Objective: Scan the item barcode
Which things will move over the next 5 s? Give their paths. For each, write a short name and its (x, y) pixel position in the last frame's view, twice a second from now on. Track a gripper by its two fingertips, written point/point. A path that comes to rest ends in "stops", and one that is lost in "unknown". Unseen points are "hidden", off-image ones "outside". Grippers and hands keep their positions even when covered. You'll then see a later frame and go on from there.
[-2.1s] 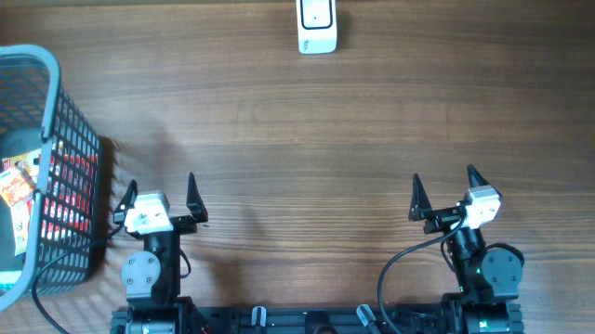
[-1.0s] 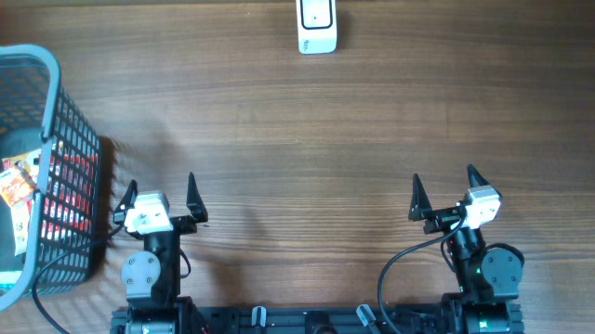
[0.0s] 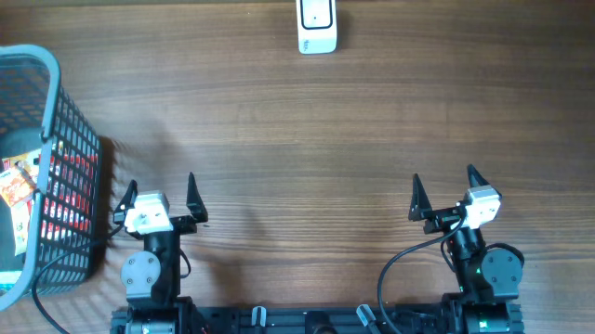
robot's left gripper: (138, 181)/(189, 175) (138, 181)/(189, 175) (138, 181)/(189, 175) (138, 181)/(189, 175) (138, 181)/(189, 175) (183, 165)/(232, 187) (199, 174)/(249, 235) (106, 68)/(190, 137) outside outside outside/(28, 149)

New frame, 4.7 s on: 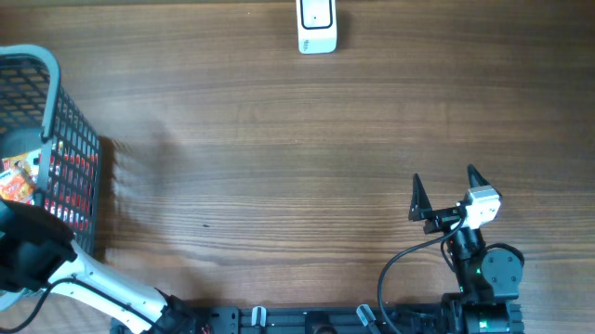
small orange tissue pack: (15, 186) (15, 186) (15, 188) (14, 192) (14, 195) hidden hidden (5, 80) (115, 111) (254, 151) (282, 159)
robot's left gripper: outside (9, 184)/(38, 154) (15, 186)/(26, 176) (25, 187)/(25, 187) outside (2, 200)/(35, 171) (26, 193)/(26, 193) outside (254, 118)/(254, 118) (197, 109)/(242, 87) outside

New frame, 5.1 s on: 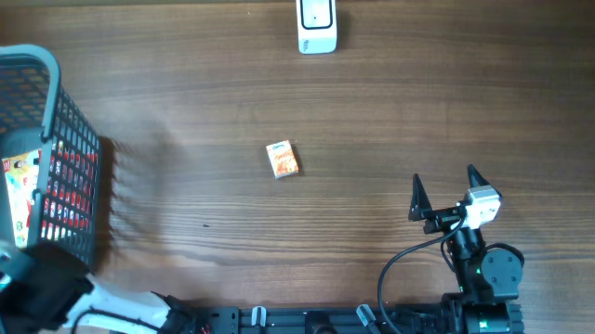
red snack bag: (65, 192) (65, 192) (63, 192) (45, 135) (26, 78) (278, 95) (307, 127) (317, 138) stops
robot's left gripper: outside (7, 197)/(31, 151) (48, 208)/(74, 169) (58, 188)/(59, 187) outside (280, 93)/(281, 93) (300, 129)/(335, 122) outside outside/(13, 164) (48, 227)/(75, 188) (27, 215)/(64, 183)

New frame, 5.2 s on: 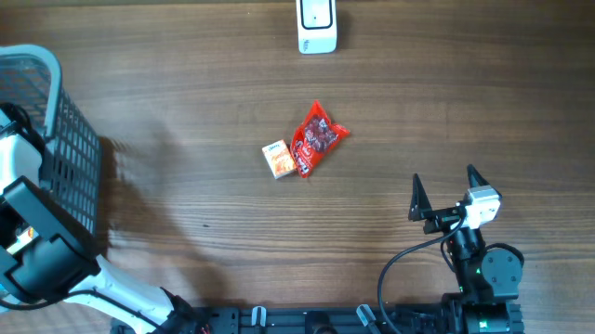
large pale yellow packet: (26, 208) (26, 208) (26, 206) (28, 197) (33, 184) (35, 187) (33, 190) (39, 175) (39, 194) (37, 195) (39, 167)
robot's left gripper: (25, 203)/(55, 185) (9, 215)/(53, 190) (14, 210)/(53, 180) (34, 176)/(34, 176) outside outside/(31, 158) (4, 227)/(29, 186) (36, 197)/(41, 186) (10, 221)/(34, 178) (43, 252)/(50, 207) (33, 202)/(38, 172)

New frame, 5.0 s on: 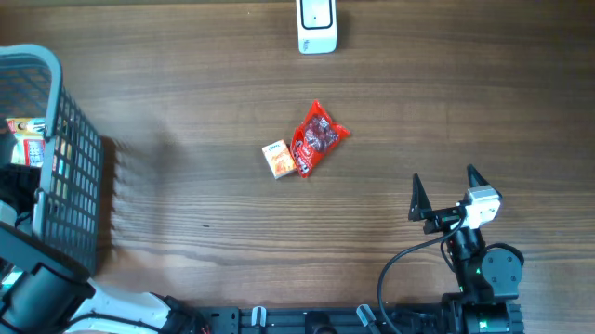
large pale yellow packet: (39, 165) (26, 130) (84, 101) (224, 105) (337, 157) (367, 175) stops
small teal tissue pack: (6, 277) hidden hidden (12, 247) hidden hidden hidden hidden (102, 142) (279, 122) (323, 174)
grey plastic basket: (37, 171) (44, 161) stops
robot's left gripper: (34, 200)/(38, 171) (48, 178)/(48, 178) outside (206, 115)/(206, 114) (248, 93)/(279, 74) outside (15, 259)/(31, 216) (30, 238)/(30, 238) outside (294, 133)/(324, 130) (123, 111)/(176, 82)

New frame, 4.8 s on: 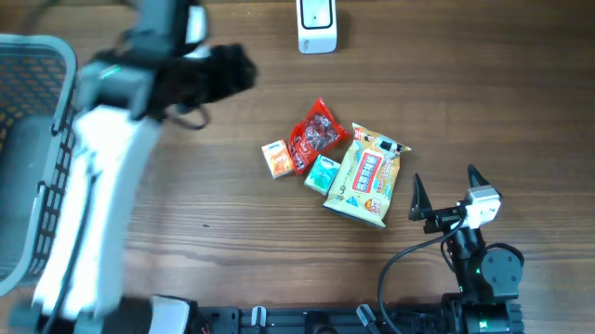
large pale yellow packet: (367, 175) (367, 175) (367, 175) (367, 175) (368, 175) (370, 174) (374, 173) (376, 174) (375, 176) (383, 174) (390, 172)
robot's left gripper: (210, 89)/(252, 73) (118, 143)/(172, 113) (195, 141)/(244, 120) (199, 138)/(248, 117) stops
robot's right gripper: (416, 175)/(466, 166) (416, 175)/(466, 166) (416, 177)/(445, 163) (403, 115)/(444, 109) (347, 155)/(386, 166) (395, 122)/(415, 128) (383, 151)/(384, 151) (385, 133)/(386, 133) (374, 178)/(374, 178) (379, 147)/(379, 148) (427, 115)/(427, 115)

